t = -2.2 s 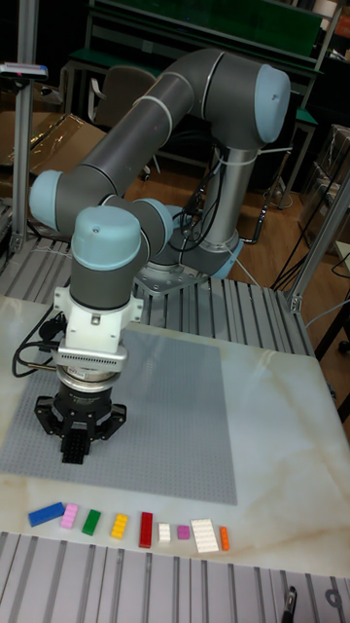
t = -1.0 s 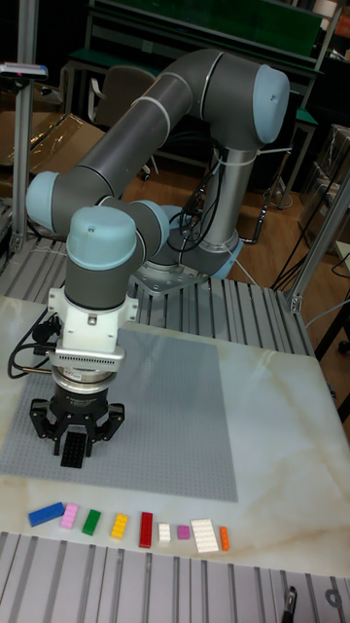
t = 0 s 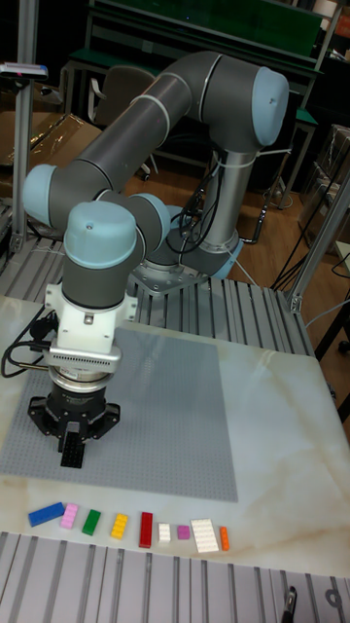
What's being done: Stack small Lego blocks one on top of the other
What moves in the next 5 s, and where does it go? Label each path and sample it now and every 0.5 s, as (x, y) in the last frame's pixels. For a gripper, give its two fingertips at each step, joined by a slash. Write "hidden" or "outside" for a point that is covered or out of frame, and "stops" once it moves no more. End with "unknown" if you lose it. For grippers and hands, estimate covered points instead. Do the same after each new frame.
black two-finger gripper: (61, 451)/(77, 453) (64, 455)/(72, 456) (67, 458)/(73, 458) (70, 458)/(76, 459) (71, 460)/(77, 461) (71, 461)/(76, 462) (71, 462)/(76, 462) stops

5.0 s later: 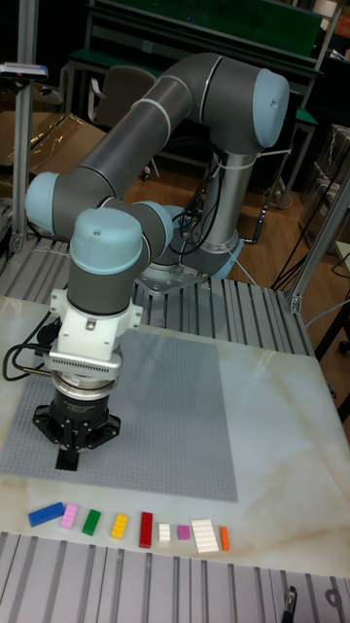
black two-finger gripper: (68, 463)/(74, 464) (69, 464)/(75, 464) (69, 459)/(74, 459) (68, 453)/(74, 453) (70, 452)/(75, 453) (70, 453)/(75, 454) (69, 454)/(75, 455) (69, 456)/(74, 456) (68, 458)/(73, 458) (67, 460)/(72, 461) (65, 461)/(71, 461)

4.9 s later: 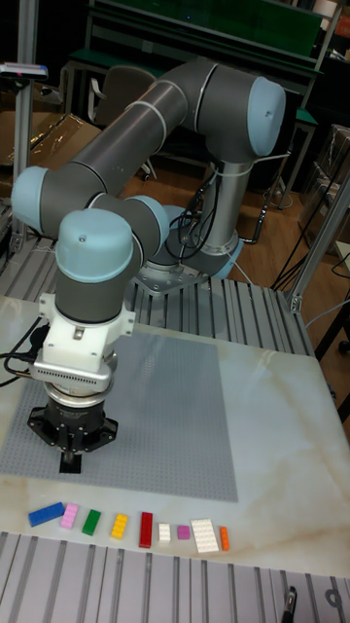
black two-finger gripper: (66, 462)/(71, 463) (64, 457)/(70, 457) (63, 451)/(68, 452) (62, 447)/(67, 448) (61, 443)/(66, 444) (59, 440)/(65, 441) (57, 440)/(63, 440) (55, 439)/(61, 440) stops

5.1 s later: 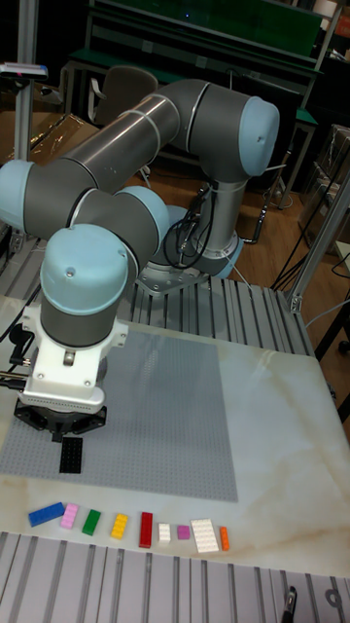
black two-finger gripper: (54, 440)/(60, 441) (61, 447)/(66, 448) (67, 452)/(72, 453) (75, 459)/(80, 460) (81, 465)/(87, 465) (82, 468)/(87, 469) (82, 472)/(88, 473) (83, 474)/(88, 475) (84, 474)/(89, 475) (81, 474)/(87, 475) (79, 474)/(84, 475)

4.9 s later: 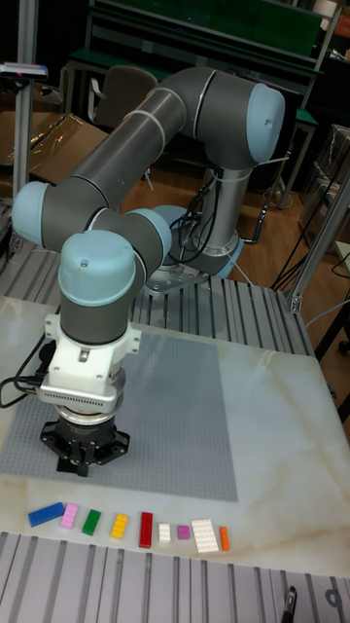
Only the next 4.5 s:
black two-finger gripper: (79, 474)/(85, 475) (77, 472)/(82, 473) (77, 470)/(83, 471) (67, 464)/(73, 464) (58, 457)/(63, 458) (54, 455)/(60, 455) (56, 455)/(62, 456) (59, 457)/(65, 458) (62, 459)/(68, 459) (63, 460)/(68, 460)

